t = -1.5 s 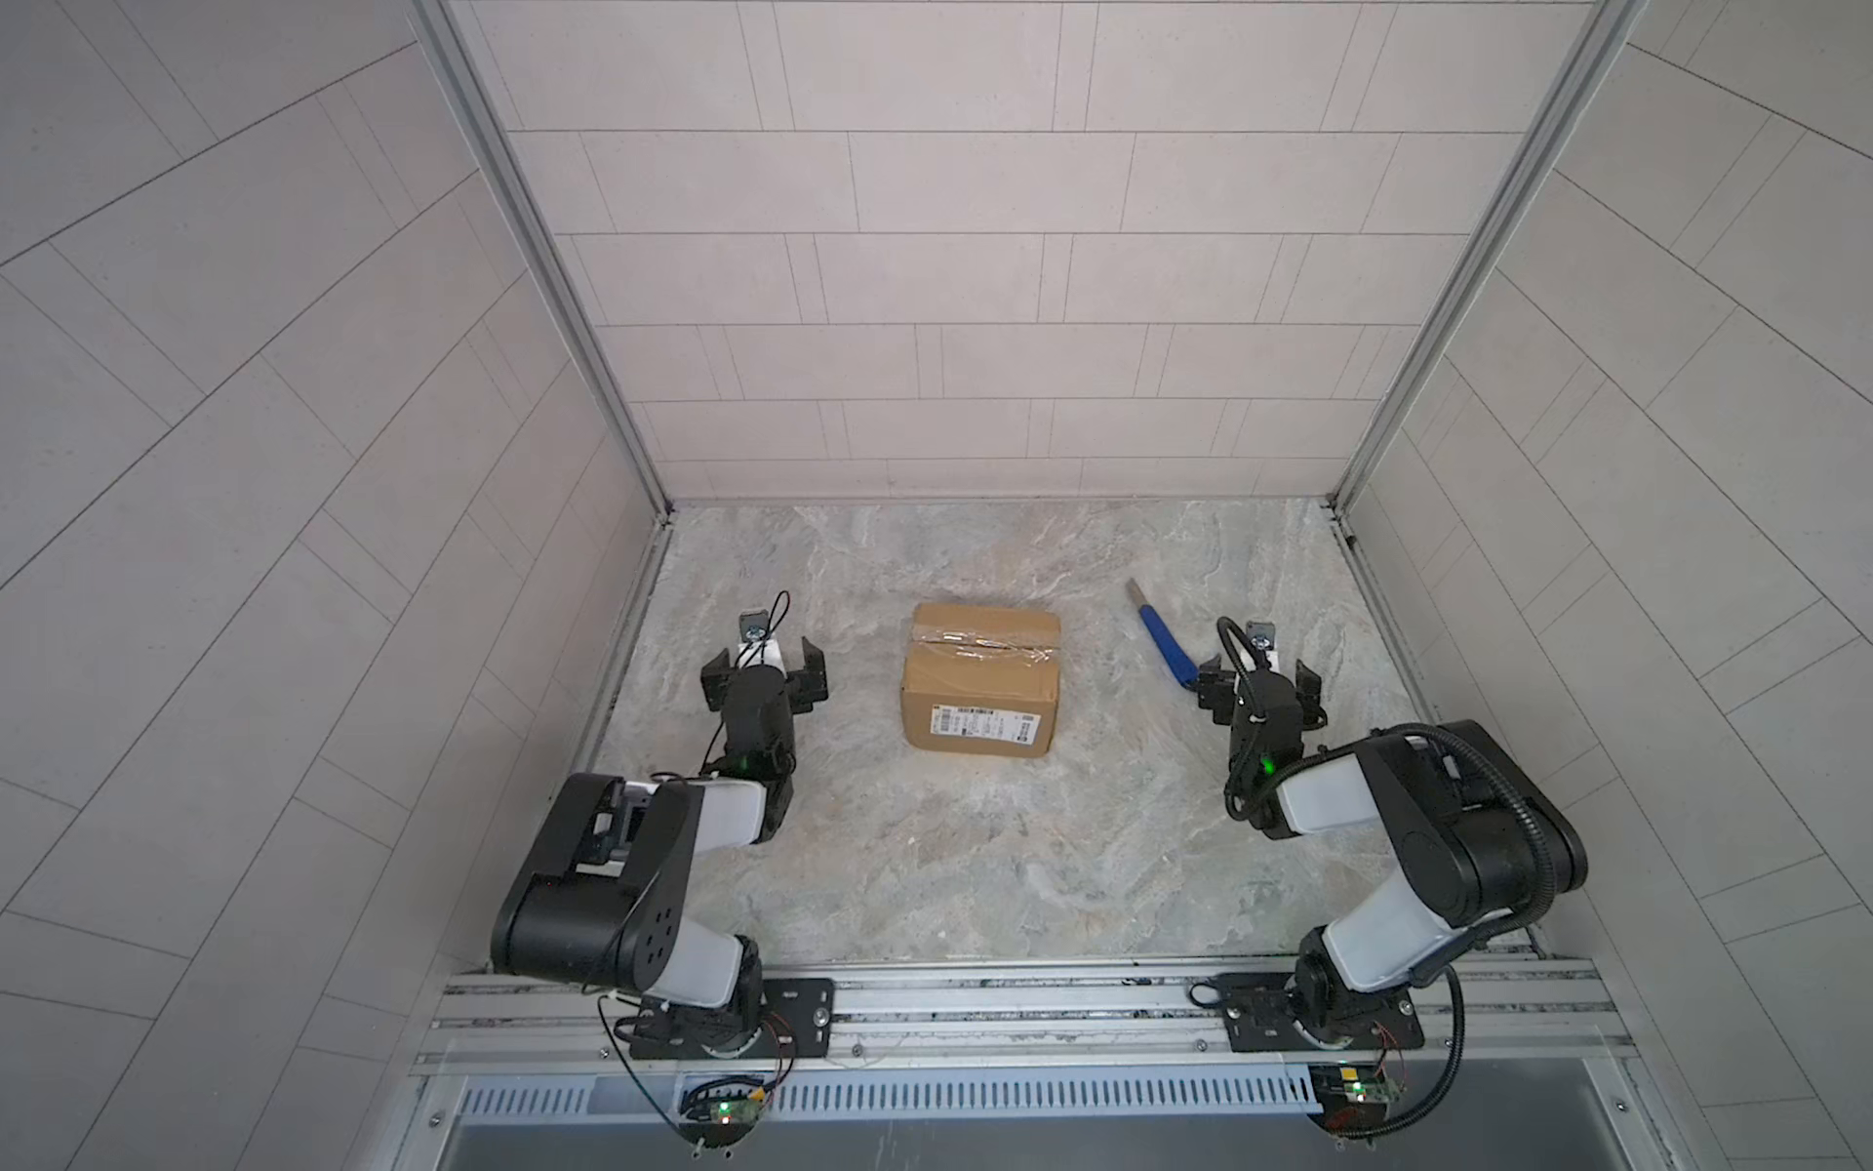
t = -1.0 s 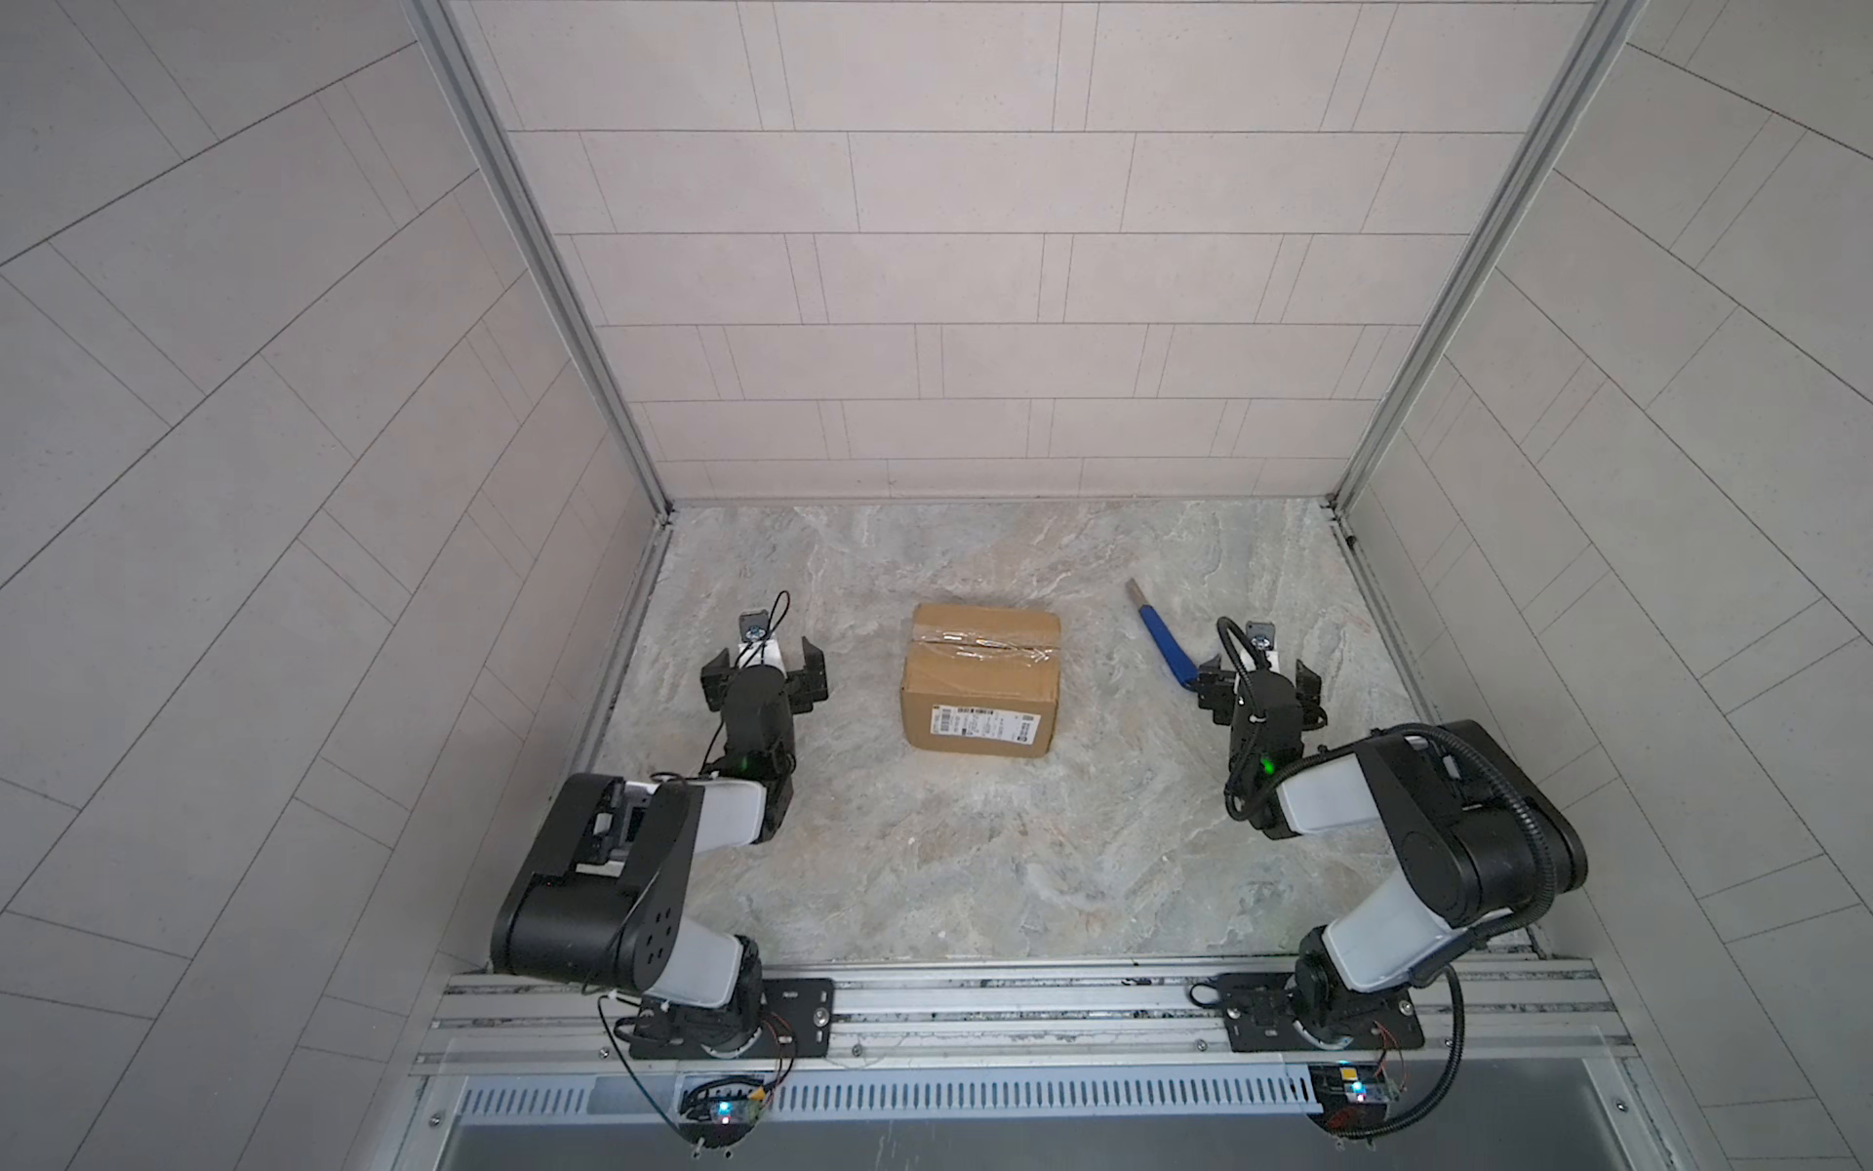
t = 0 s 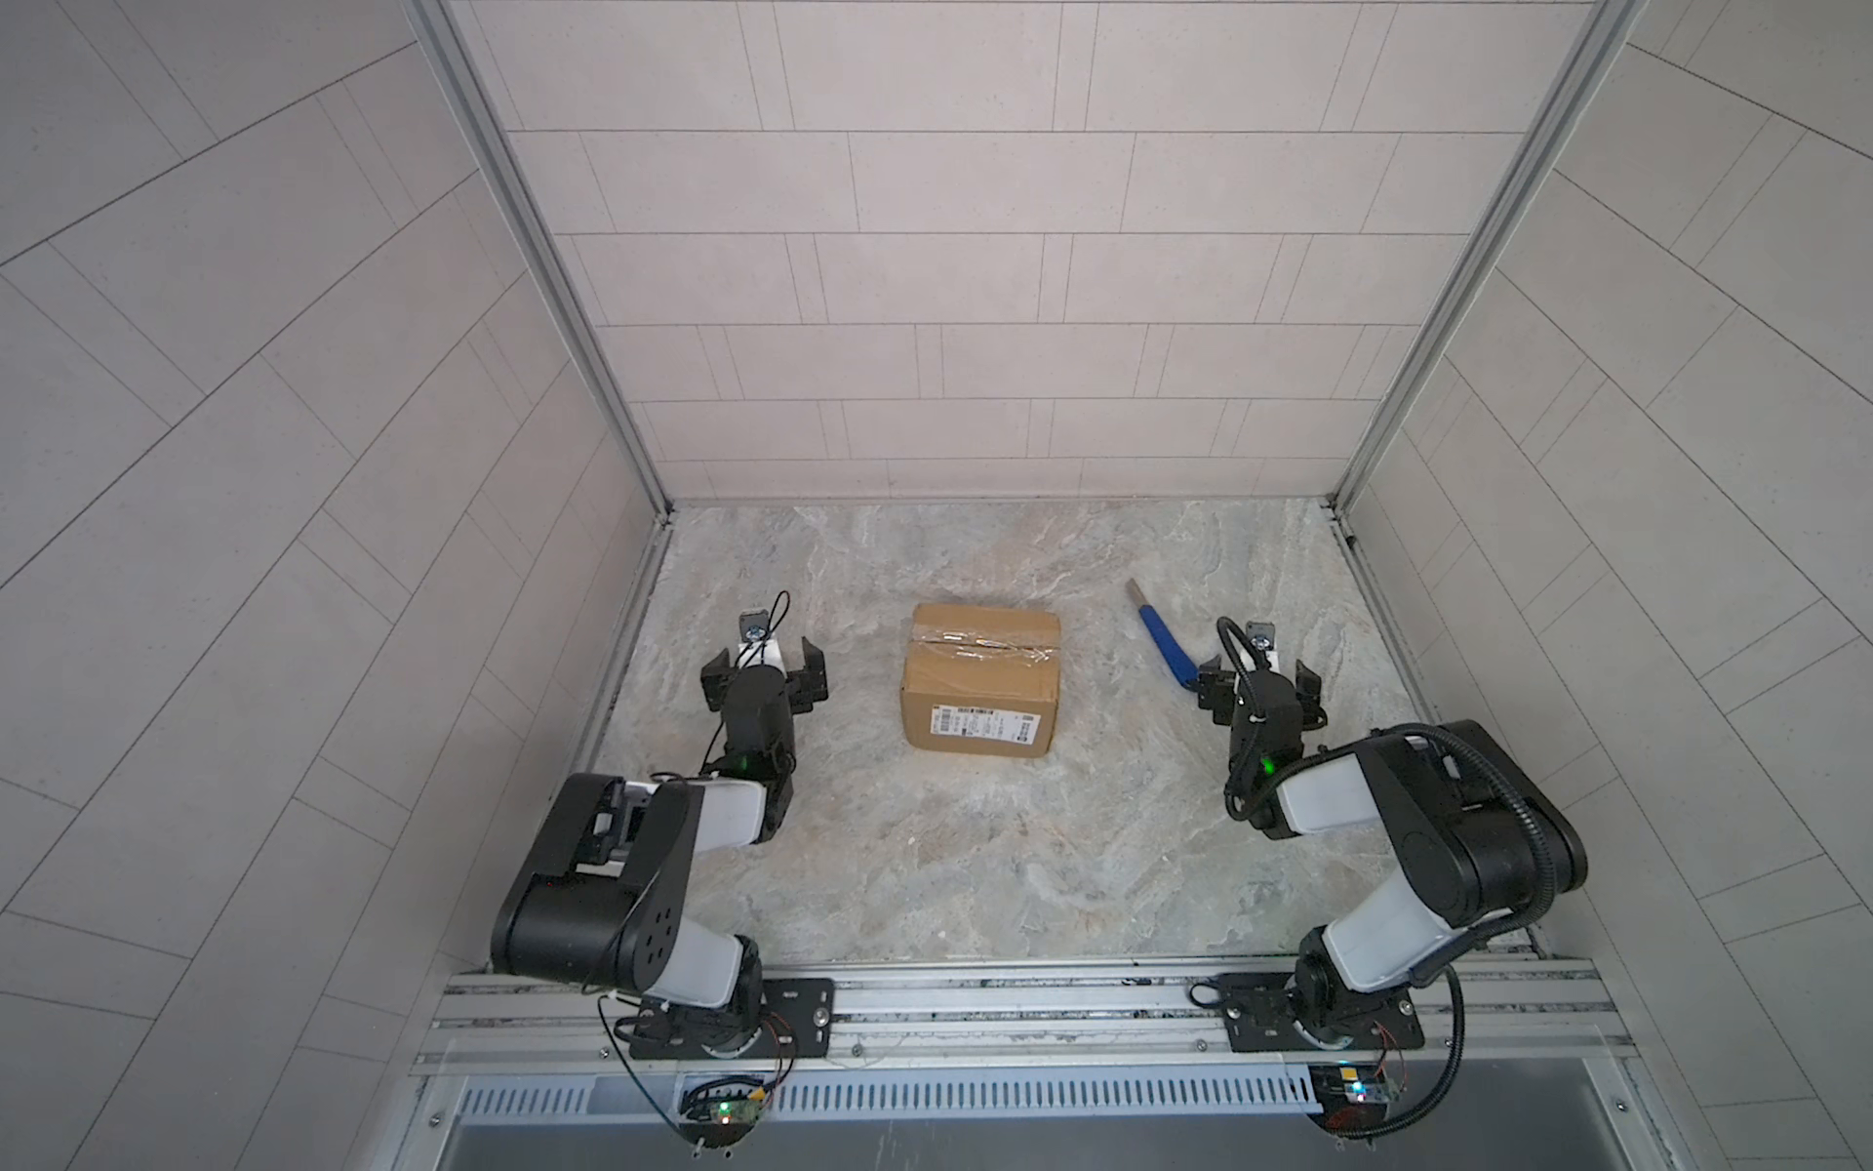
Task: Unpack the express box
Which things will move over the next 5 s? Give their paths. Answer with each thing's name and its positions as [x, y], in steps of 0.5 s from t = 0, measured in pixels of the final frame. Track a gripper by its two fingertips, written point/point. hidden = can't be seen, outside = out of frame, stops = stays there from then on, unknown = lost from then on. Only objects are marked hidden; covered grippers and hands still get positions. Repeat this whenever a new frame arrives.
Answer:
left gripper: [723, 647]/[805, 635] [718, 644]/[800, 631] [714, 641]/[796, 626] [656, 577]/[746, 562] [729, 665]/[805, 638] [732, 665]/[808, 638] [732, 662]/[805, 638] [729, 665]/[802, 638] [729, 667]/[802, 644] [732, 670]/[805, 644] [792, 647]/[859, 623]
right gripper: [1217, 659]/[1299, 659] [1217, 659]/[1299, 659] [1217, 659]/[1299, 659] [1258, 577]/[1335, 583] [1162, 662]/[1174, 624] [1156, 662]/[1176, 626] [1150, 659]/[1179, 632] [1141, 670]/[1174, 659] [1147, 656]/[1179, 650] [1147, 653]/[1171, 650] [1158, 644]/[1179, 642]

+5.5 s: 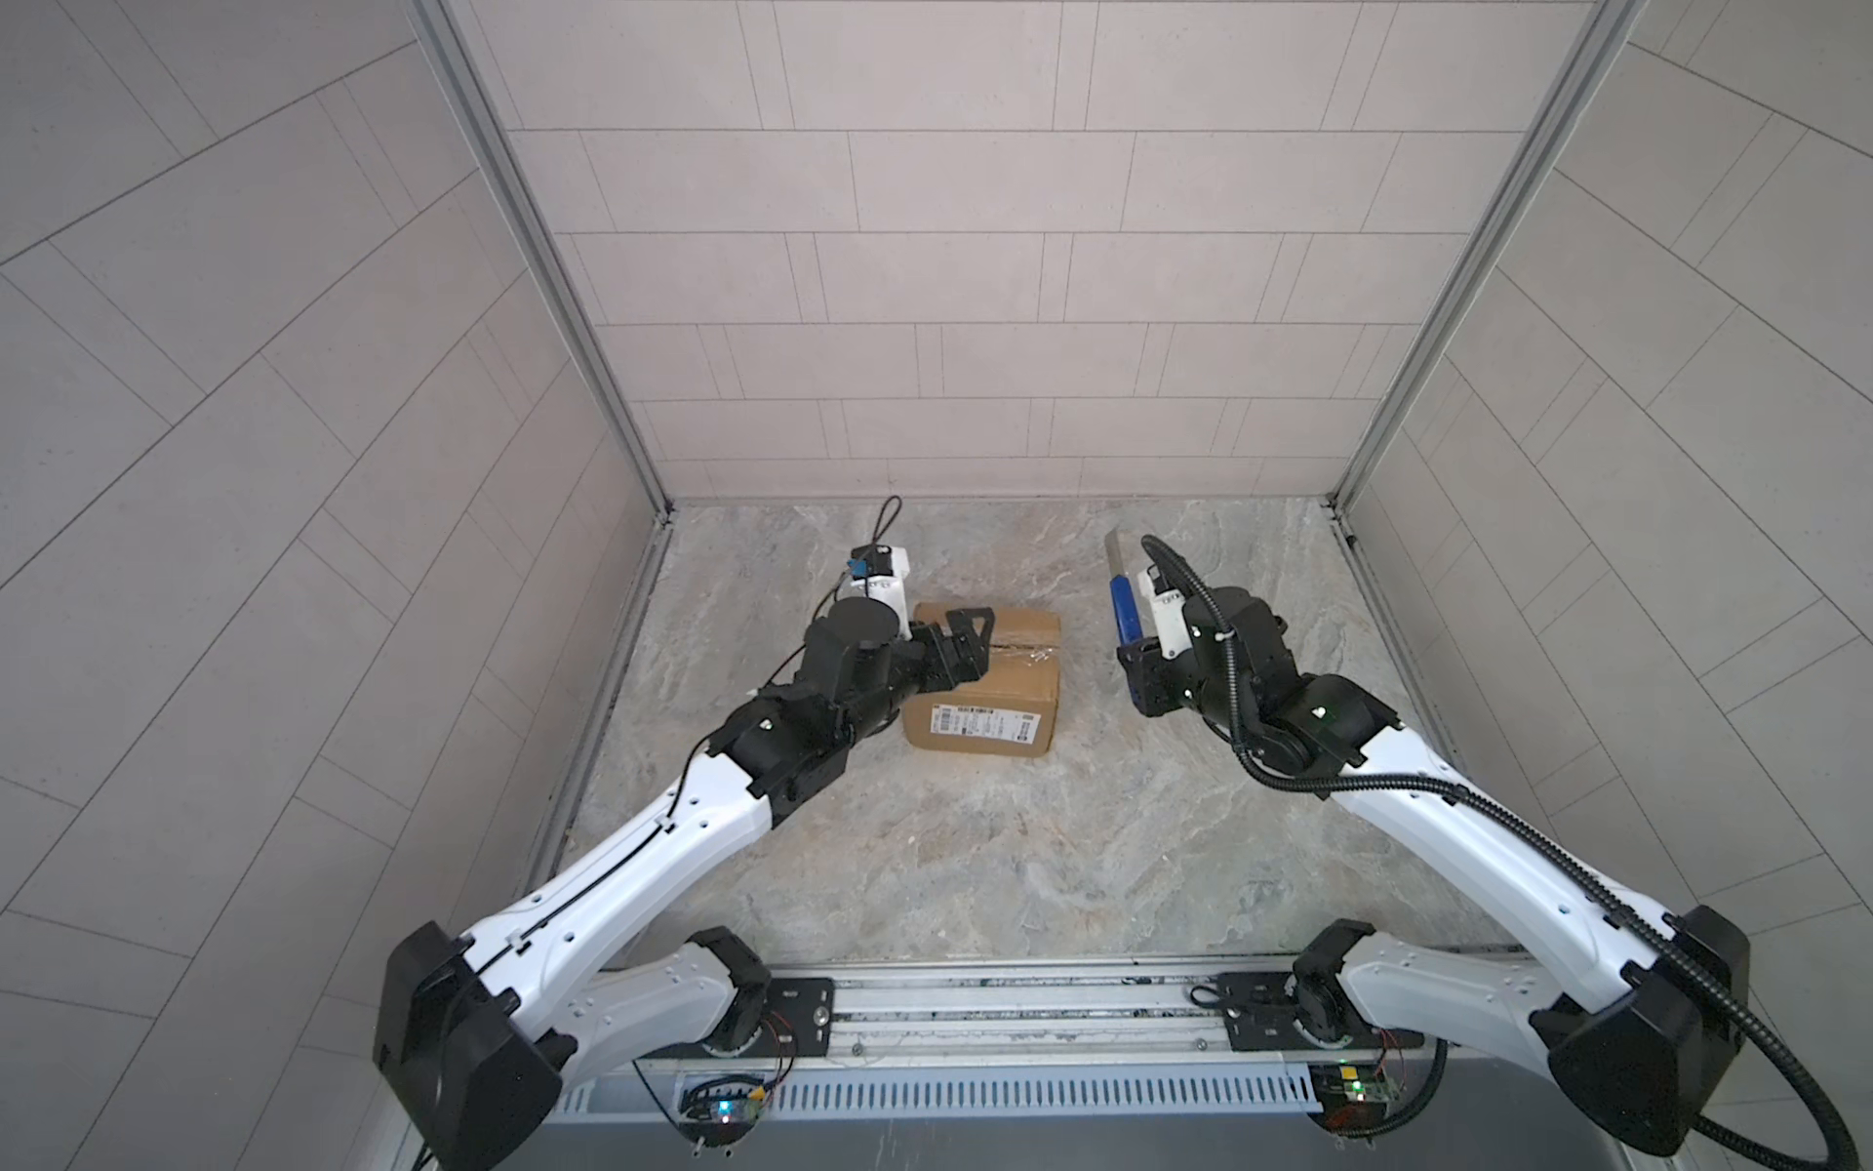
blue utility knife: [1127, 612] [1065, 618] [1036, 626] [1019, 633] [1011, 638] [1003, 642] [995, 645] [989, 647] [983, 647] hidden hidden
left gripper: [939, 626]/[992, 609] [1024, 626]/[1057, 612] [1024, 629]/[1051, 612] [1016, 629]/[1037, 612] [1006, 632]/[1027, 616] [995, 637]/[1016, 623] [985, 642]/[1005, 630] [980, 644]/[1001, 632] [975, 641]/[995, 626] [975, 574]/[1007, 583] [923, 590]/[958, 589]
right gripper: [1121, 650]/[1141, 644] [1065, 656]/[1086, 650] [1039, 665]/[1059, 656] [1025, 671]/[1046, 663] [1017, 673]/[1037, 664] [1009, 673]/[1028, 663] [1001, 673]/[1019, 662] [995, 670]/[1013, 659] [989, 667]/[1010, 656] [978, 691]/[1033, 667] [1009, 698]/[1060, 667]

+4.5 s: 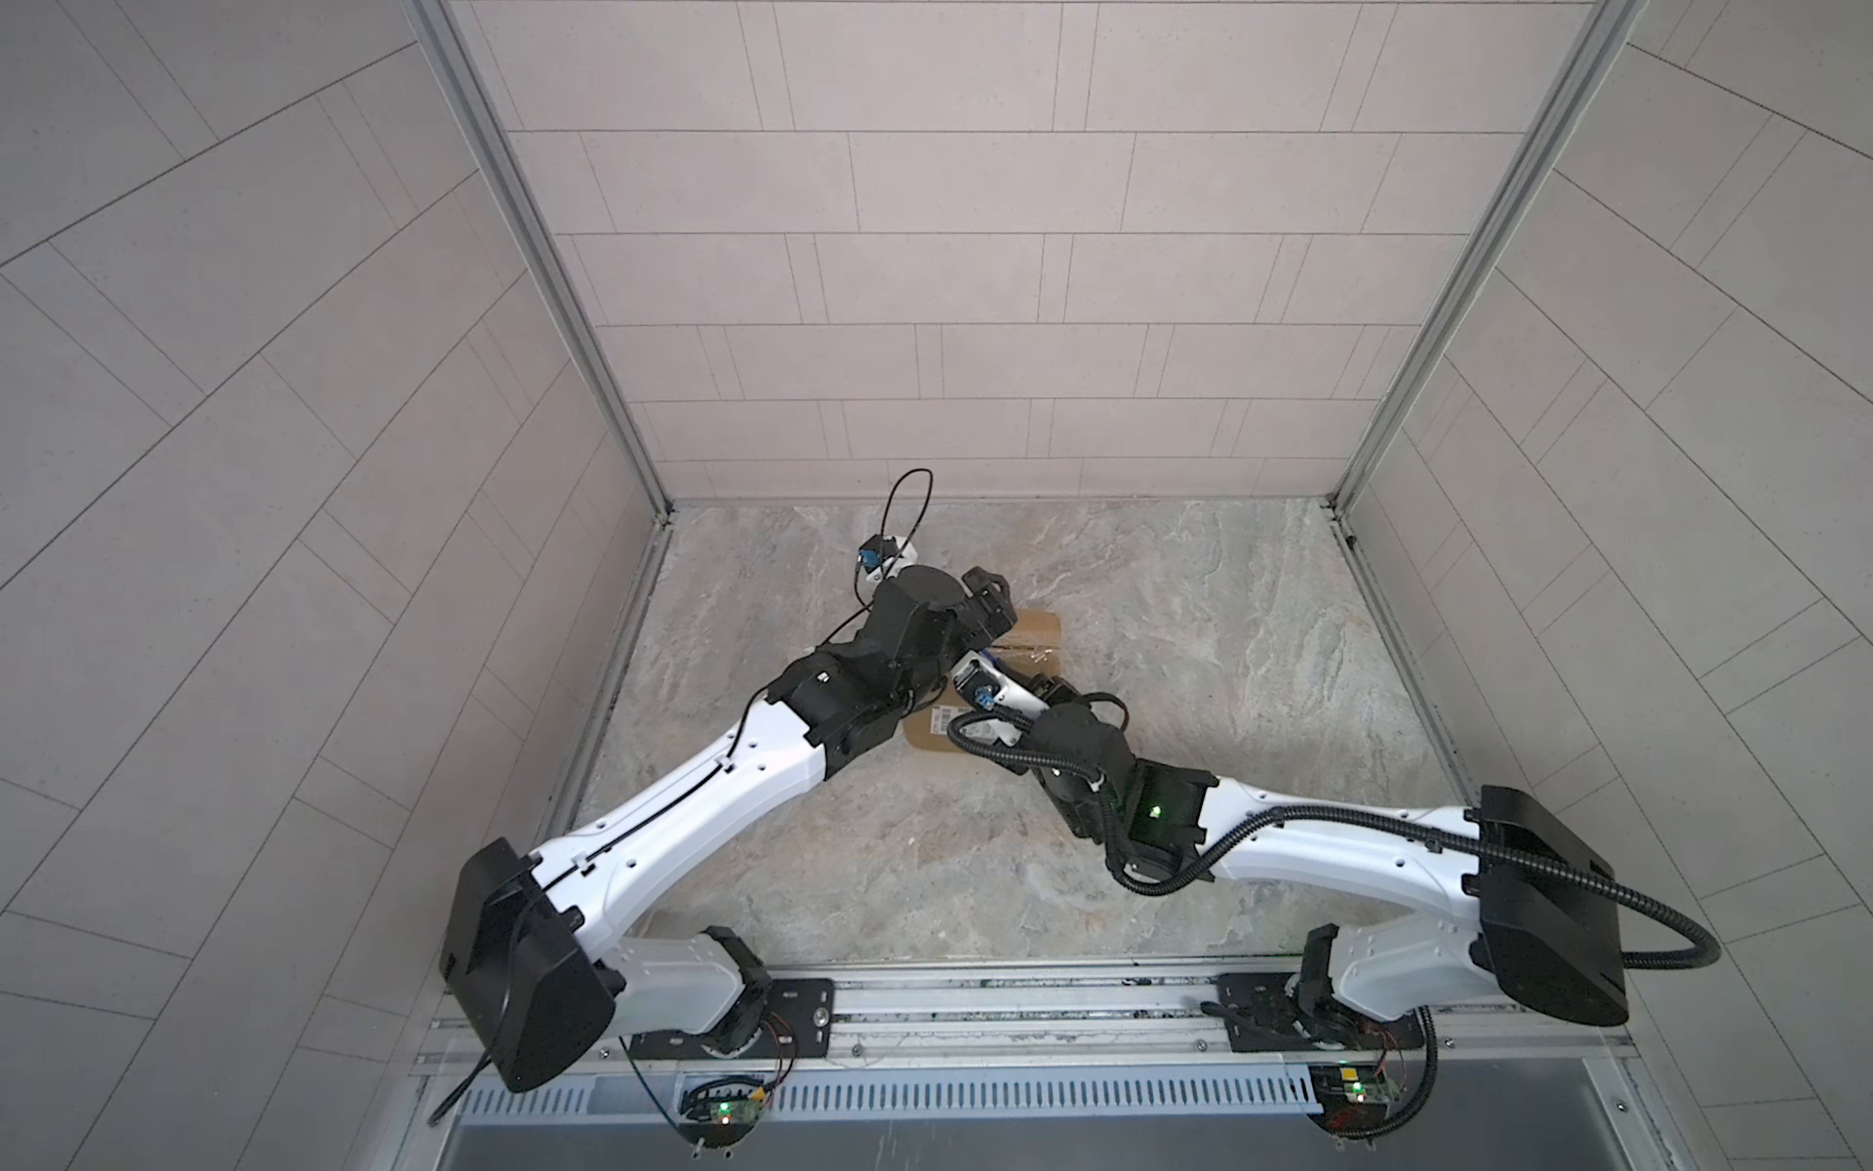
blue utility knife: hidden hidden [978, 843] [978, 843] [978, 843] [986, 849] [986, 834] [995, 729] [1006, 716] [1003, 704] [997, 699]
left gripper: [975, 574]/[1007, 583] [923, 590]/[958, 589] [872, 606]/[909, 595] [808, 631]/[846, 611] [759, 649]/[795, 624] [746, 656]/[781, 629] [743, 659]/[778, 635] [816, 653]/[860, 650] [928, 651]/[964, 658] [968, 656]/[991, 674] [979, 659]/[1001, 676]
right gripper: [978, 691]/[1033, 667] [1009, 698]/[1060, 667] [1041, 706]/[1087, 667] [1003, 791]/[1034, 754] [951, 851]/[975, 814] [942, 840]/[963, 820] [945, 828]/[963, 811] [986, 738]/[1001, 723] [1001, 728]/[1016, 713] stops

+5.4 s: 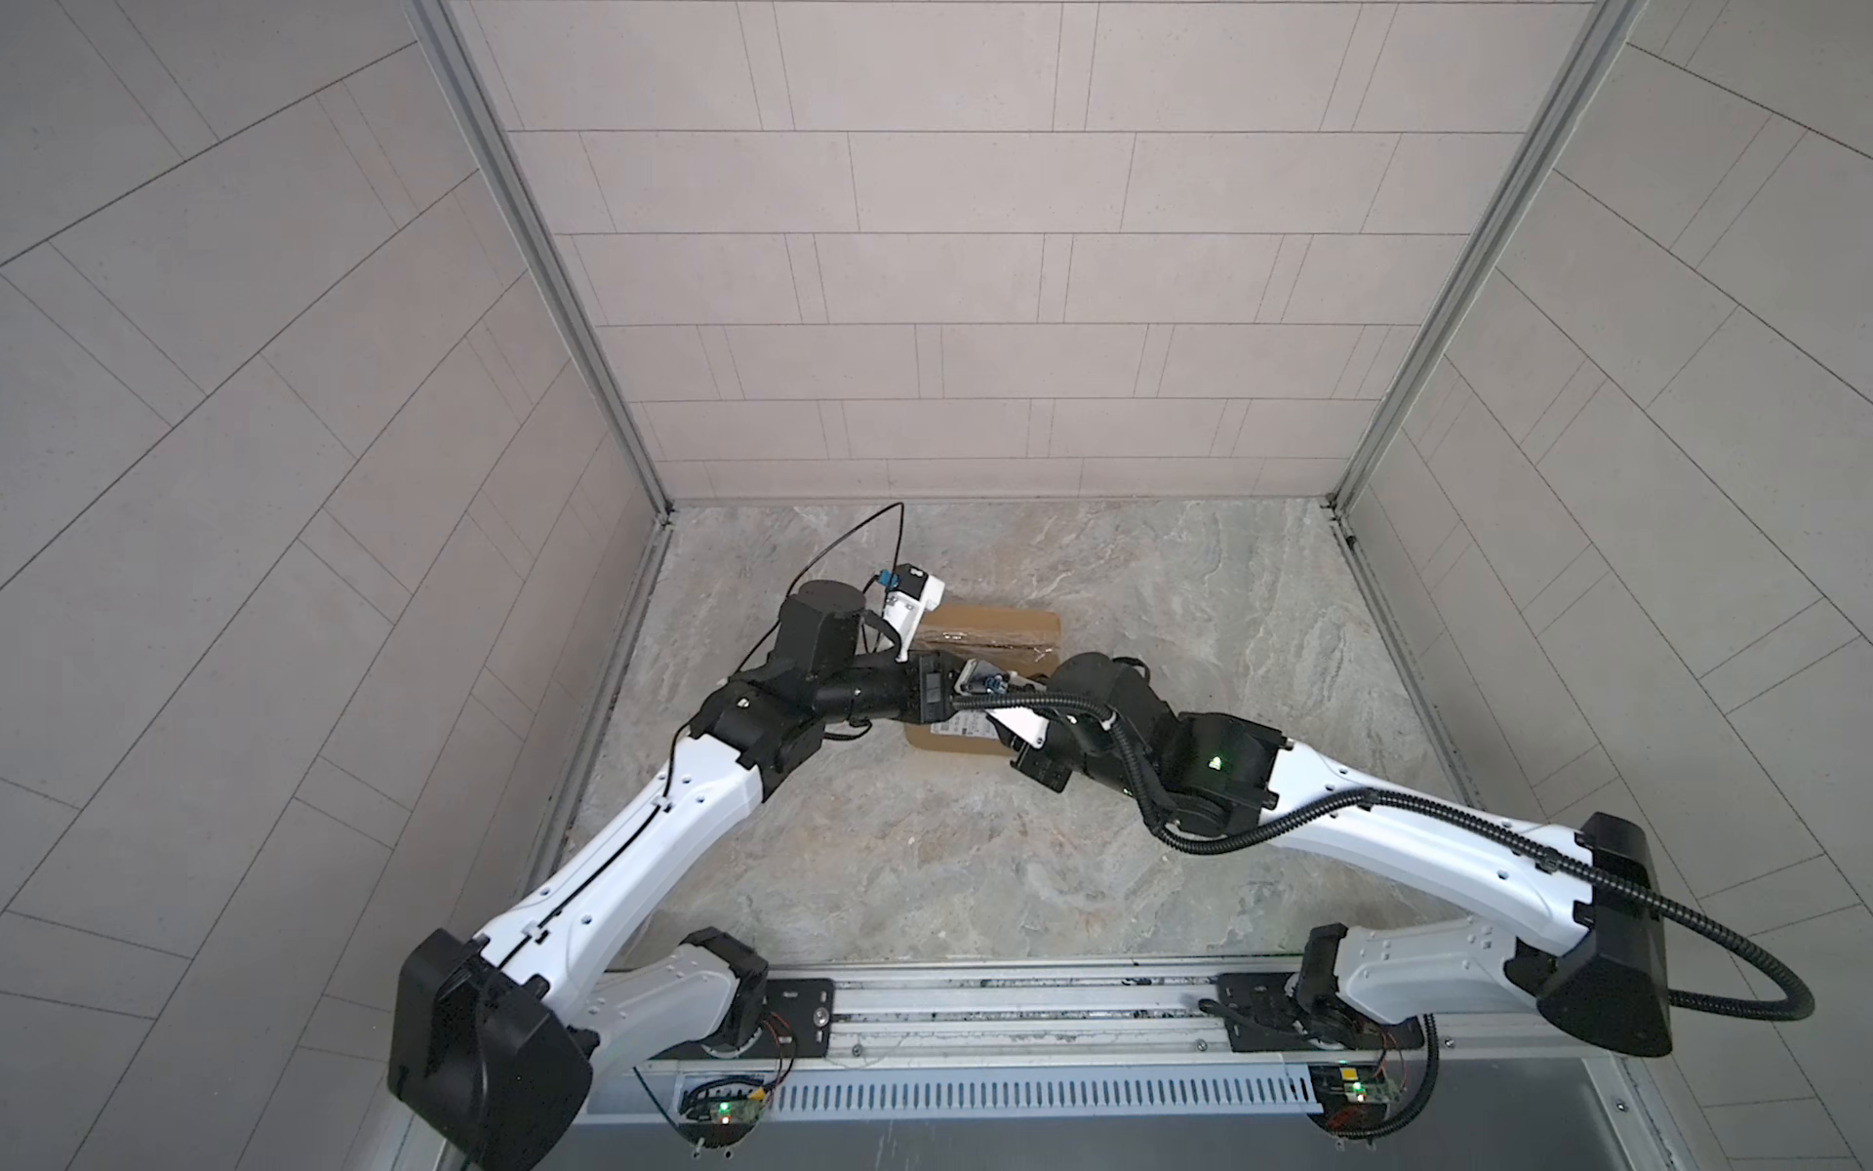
blue utility knife: [992, 694] [990, 692] [998, 670] [998, 612] [1013, 556] [1021, 550] [1030, 547] [1036, 546] [1061, 541] [1084, 561] [1059, 626]
left gripper: [983, 662]/[1001, 676] [983, 663]/[997, 676] [974, 645]/[983, 656] [956, 604]/[967, 616] [936, 568]/[948, 577] [942, 565]/[954, 574] [951, 565]/[963, 574] [951, 563]/[963, 572] [948, 576]/[968, 584] [954, 598]/[985, 611] [985, 600]/[1012, 629]
right gripper: [989, 714]/[1004, 700] [985, 714]/[1004, 696] [993, 704]/[1024, 674] [1023, 650]/[1052, 633] [1036, 606]/[1062, 594] [1021, 568]/[1048, 556] [1007, 550]/[1027, 545] [1005, 541]/[1024, 534] [1028, 533]/[1046, 525] [1056, 560]/[1073, 550] [1034, 636]/[1047, 623]

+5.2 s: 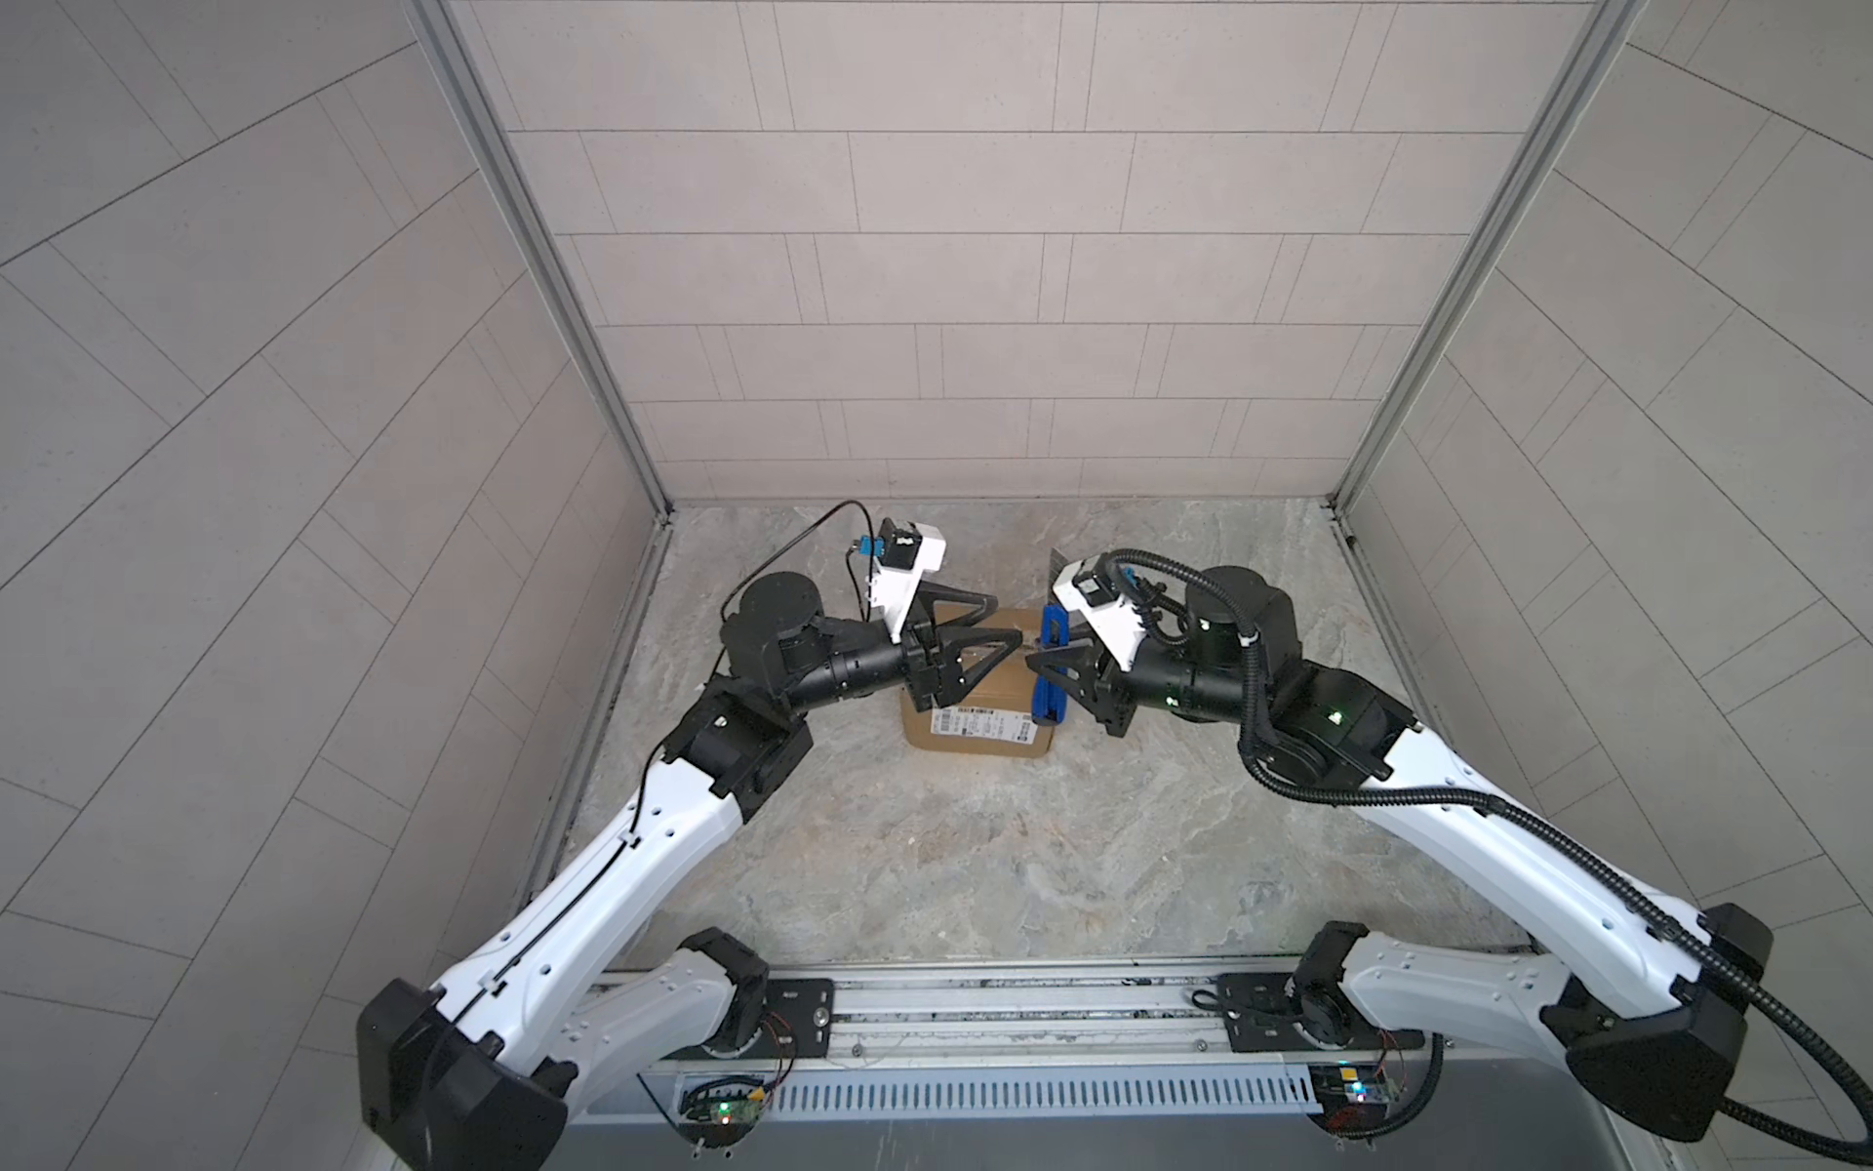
blue utility knife: [1051, 647] [1022, 658] [1008, 664] [1007, 667] [996, 650] [963, 596] [936, 577] [934, 569] stops
left gripper: [995, 600]/[1021, 635] [1011, 610]/[1033, 641] [1015, 612]/[1033, 641] [1018, 623]/[1028, 638] [993, 596]/[1004, 607] [936, 542]/[950, 551] [895, 528]/[907, 536] [893, 522]/[907, 528] stops
right gripper: [1027, 662]/[1039, 647] [999, 671]/[1011, 656] [984, 673]/[996, 659] [983, 676]/[995, 659] [1001, 668]/[1024, 630] [1030, 629]/[1058, 598] [994, 593]/[1018, 571] [963, 589]/[982, 564] [956, 582]/[967, 563] stops

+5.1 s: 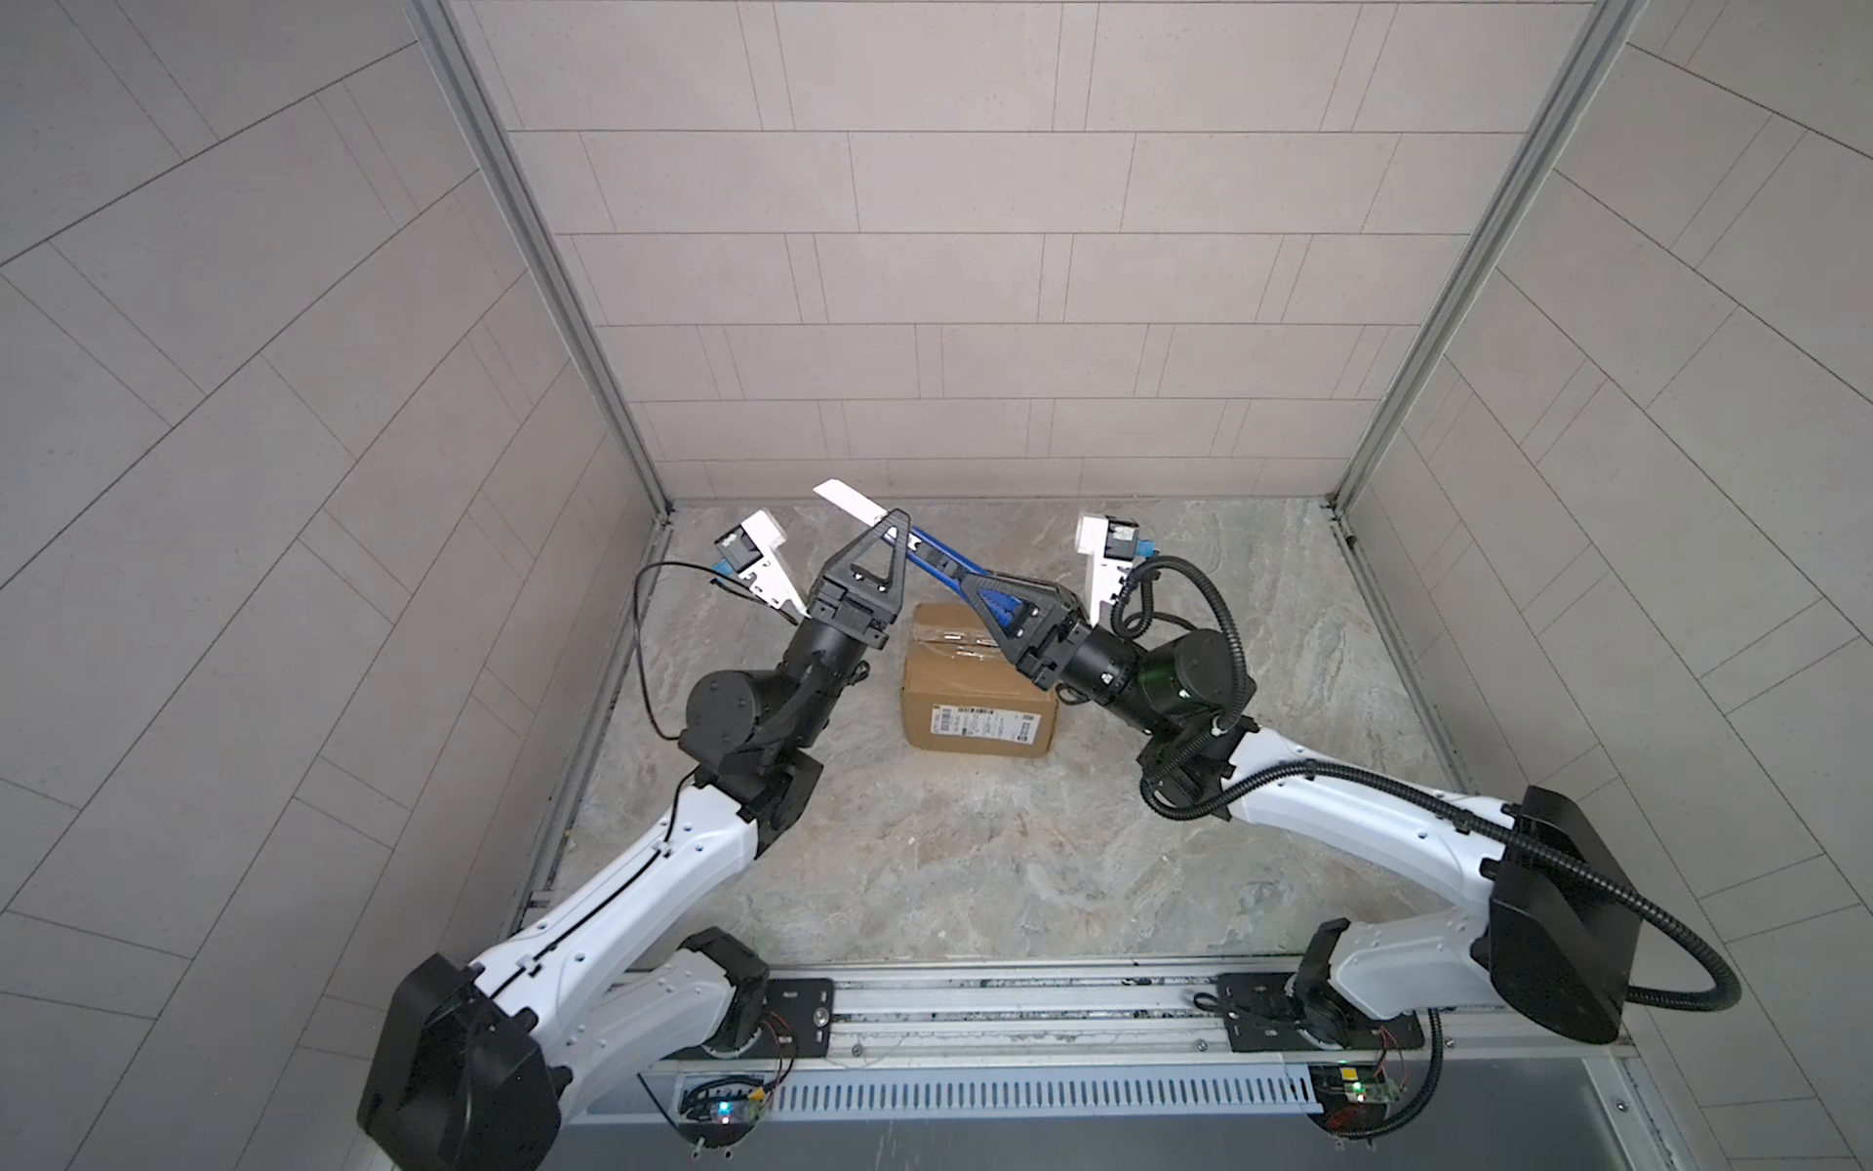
blue utility knife: [934, 559] [1074, 518] [1074, 554] [1074, 590] [1076, 623] [1089, 642] [1090, 643] [1071, 639] [1046, 636] [1022, 626] [1003, 615]
left gripper: [893, 509]/[907, 518] [887, 527]/[901, 533] [906, 578]/[926, 582] [925, 629]/[950, 631] [941, 671]/[970, 671] [935, 650]/[961, 650] [949, 624]/[975, 628] [944, 617]/[968, 626] [931, 620]/[952, 633] stops
right gripper: [954, 580]/[963, 568] [1083, 536]/[1097, 527] [1082, 570]/[1095, 559] [1081, 605]/[1093, 590] [1083, 638]/[1094, 620] [1100, 656]/[1112, 639] [1104, 659]/[1116, 641] [1088, 655]/[1099, 638] [1061, 651]/[1072, 633] [1036, 642]/[1048, 625] [1018, 634]/[1029, 617]

